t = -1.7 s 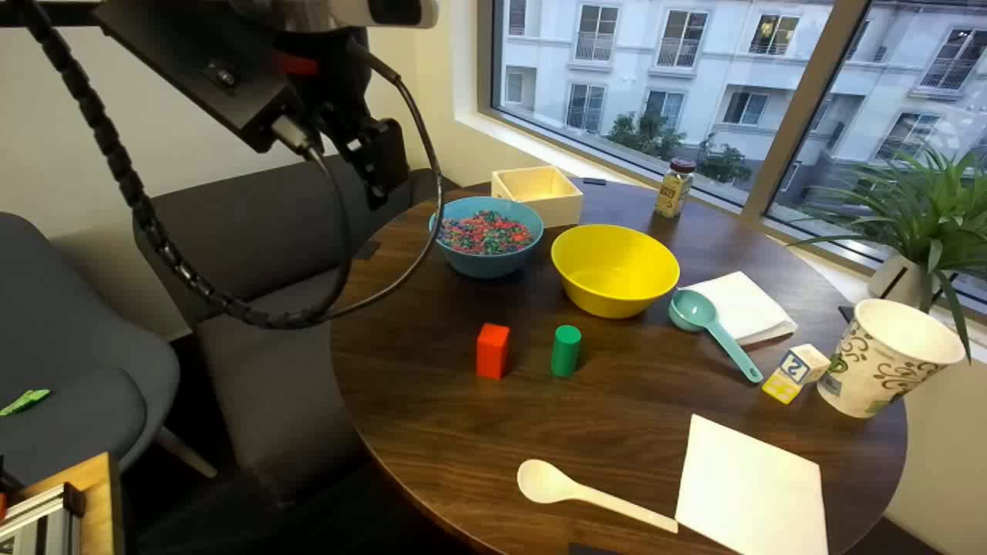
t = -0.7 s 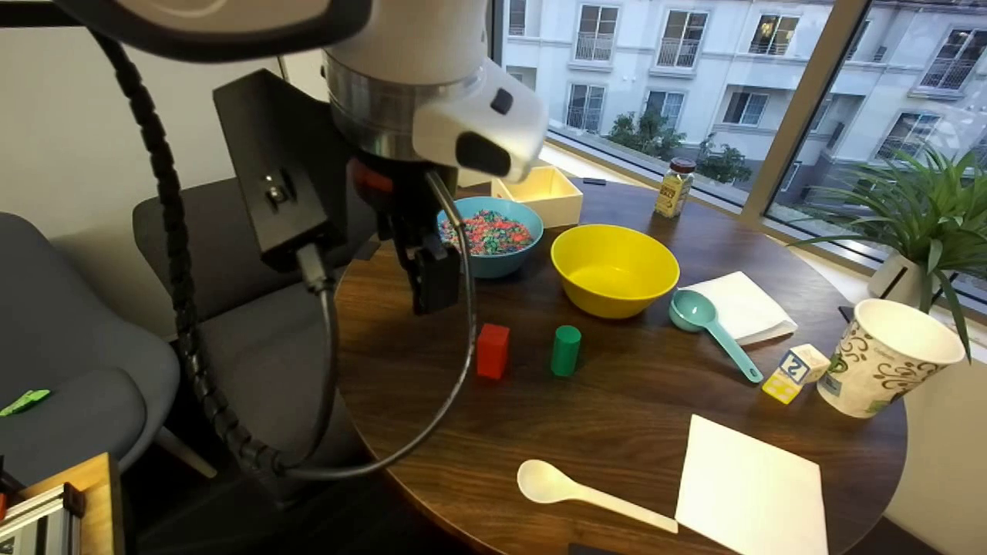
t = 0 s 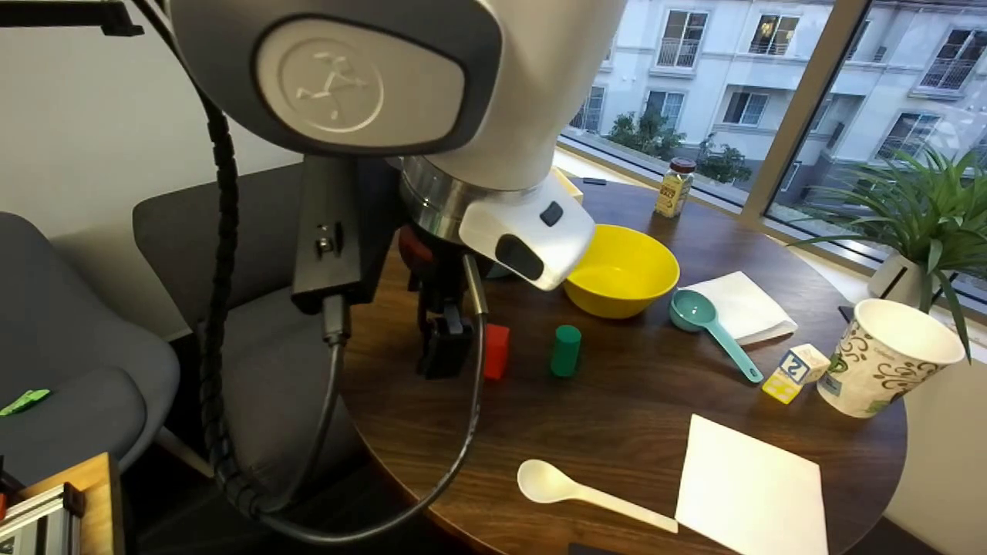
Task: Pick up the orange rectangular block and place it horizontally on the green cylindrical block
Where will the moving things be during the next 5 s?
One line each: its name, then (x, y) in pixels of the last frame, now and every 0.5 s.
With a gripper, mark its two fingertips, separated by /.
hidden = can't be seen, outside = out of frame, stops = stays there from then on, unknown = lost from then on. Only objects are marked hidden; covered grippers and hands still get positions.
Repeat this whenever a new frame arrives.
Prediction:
orange rectangular block: (492, 350) (492, 350) (492, 350) (492, 350) (492, 350) (492, 350) (492, 350) (492, 349) (489, 334) (493, 321) (517, 321)
gripper: (428, 373)/(418, 297) (437, 394)/(431, 315) (474, 405)/(468, 326) (489, 388)/(482, 316) (495, 386)/(491, 317) (496, 380)/(499, 314) (491, 379)/(501, 318) (489, 365)/(494, 340) (485, 354)/(489, 332) (489, 335)/(488, 315) (519, 333)/(516, 315)

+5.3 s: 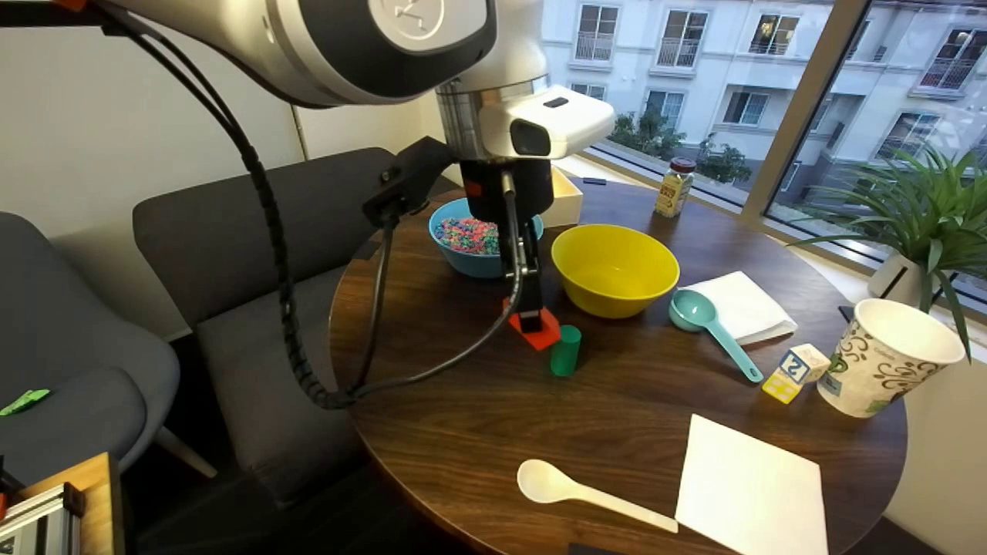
orange rectangular block: (532, 321) (551, 325) (571, 328) stops
gripper: (535, 331)/(532, 314) (559, 342)/(557, 323) (571, 335)/(569, 317) stops

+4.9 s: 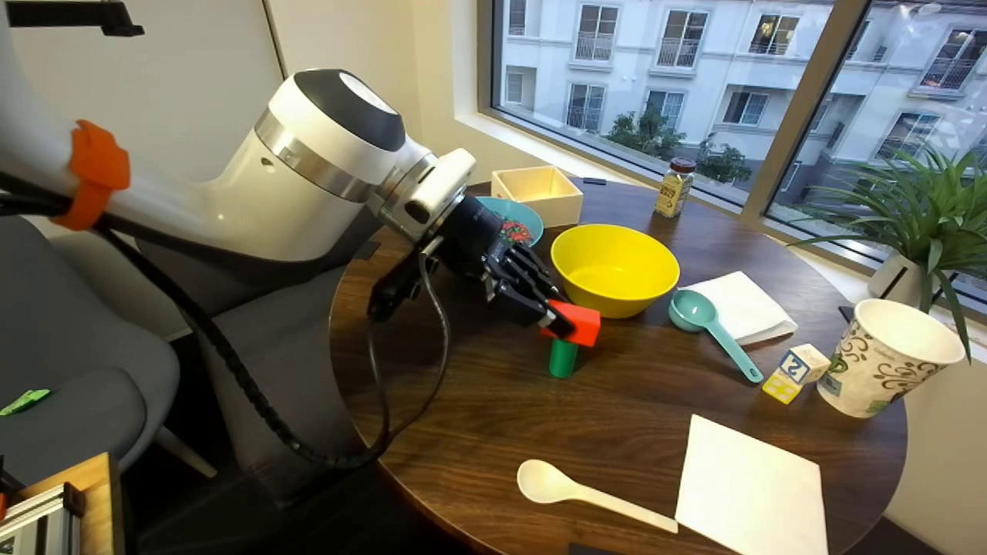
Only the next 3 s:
gripper: (570, 328)/(570, 314) (569, 328)/(569, 313) (569, 328)/(569, 313) (567, 331)/(568, 310) (563, 334)/(565, 296) (574, 325)/(581, 280) (561, 330)/(580, 277)

